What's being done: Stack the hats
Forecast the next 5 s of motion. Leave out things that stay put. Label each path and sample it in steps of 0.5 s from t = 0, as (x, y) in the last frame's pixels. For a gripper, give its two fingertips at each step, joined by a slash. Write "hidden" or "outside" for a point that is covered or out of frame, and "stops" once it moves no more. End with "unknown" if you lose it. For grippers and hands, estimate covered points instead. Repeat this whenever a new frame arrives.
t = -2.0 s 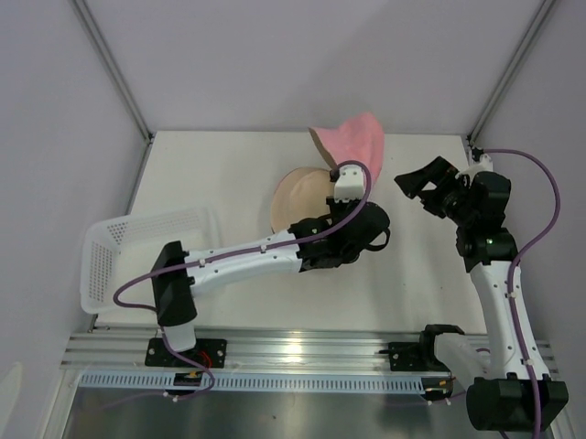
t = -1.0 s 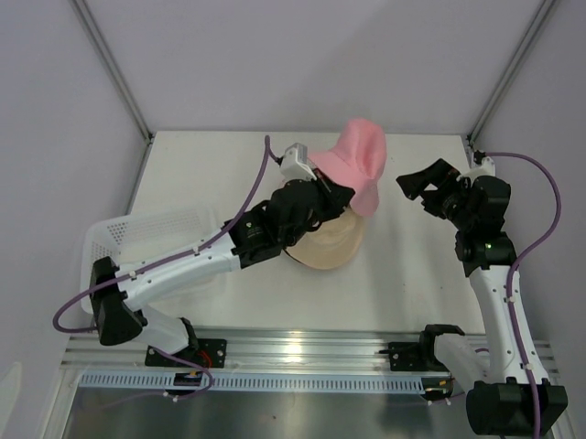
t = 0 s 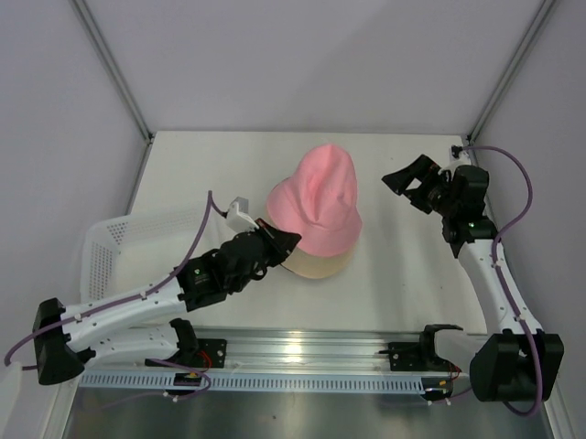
pink bucket hat: (317, 203) (316, 211) (314, 213) (315, 213) (315, 212) (314, 212) (308, 213) (304, 216) stops
robot's left gripper: (298, 235)/(298, 235) (291, 254)/(302, 250) (244, 198)/(263, 189) (273, 212)/(283, 203) (283, 203)/(283, 203) (285, 197)/(285, 197) (279, 202)/(279, 202) (270, 212)/(270, 212) (269, 217)/(269, 217) stops
robot's right gripper: (384, 177)/(404, 191) (365, 179)/(385, 190) (347, 175)/(368, 182) (343, 172)/(363, 178) (342, 173)/(364, 179) (370, 193)/(387, 206) (360, 205)/(370, 219) (350, 208)/(359, 222) (348, 207)/(354, 218) (355, 200)/(363, 211) (344, 206)/(351, 216)

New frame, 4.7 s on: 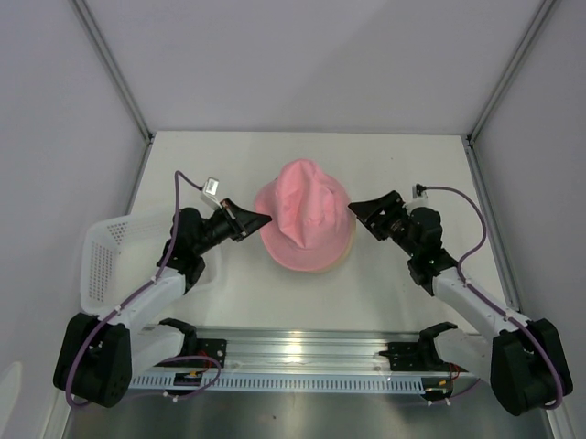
pink bucket hat: (304, 217) (303, 216) (302, 214) (301, 217) (301, 224) (308, 217) (314, 209) (321, 207) (326, 202) (329, 197) (330, 196)
beige bucket hat: (307, 220) (308, 220) (308, 221) (308, 220) (309, 215) (315, 210) (319, 206) (324, 202) (327, 197) stops
robot's left gripper: (270, 217)/(270, 217) (271, 218)/(271, 218) (268, 217)/(268, 217) (267, 225)/(267, 225) (265, 230)/(265, 230) (268, 227)/(268, 227) (278, 218)/(278, 218) (275, 218)/(288, 217) (260, 168)/(283, 168) (280, 168)/(298, 166) (296, 170)/(300, 169)
robot's right gripper: (350, 204)/(358, 214) (344, 207)/(347, 213) (349, 208)/(349, 208) (350, 206)/(350, 206) (349, 221)/(349, 221) (358, 215)/(358, 215) (363, 211)/(363, 211) (368, 205)/(368, 205) (368, 189)/(368, 189) (366, 174)/(366, 174) (360, 177)/(360, 177)

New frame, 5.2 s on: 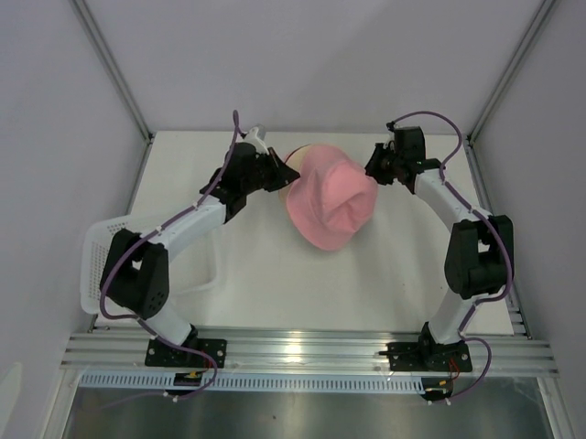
pink bucket hat: (331, 196) (326, 198) (324, 198) (321, 197) (319, 200) (317, 203) (316, 206) (314, 207) (313, 207) stops
beige bucket hat: (326, 193) (325, 197) (324, 199) (318, 202) (316, 206) (315, 209) (315, 210) (314, 210) hidden hidden hidden
robot's left gripper: (298, 175)/(298, 175) (285, 181)/(285, 181) (281, 190)/(281, 190) (260, 206)/(274, 199) (257, 199)/(270, 190) (273, 217)/(284, 207) (280, 210)/(280, 210) (281, 213)/(281, 213) (277, 215)/(279, 213) (238, 211)/(264, 200) (197, 212)/(227, 204)
robot's right gripper: (359, 177)/(359, 177) (358, 174)/(358, 174) (356, 173)/(356, 173) (354, 185)/(354, 185) (355, 200)/(355, 200) (352, 209)/(352, 209) (353, 211)/(353, 211) (352, 209)/(352, 209) (350, 208)/(352, 208) (362, 178)/(391, 184) (404, 189)/(434, 200)

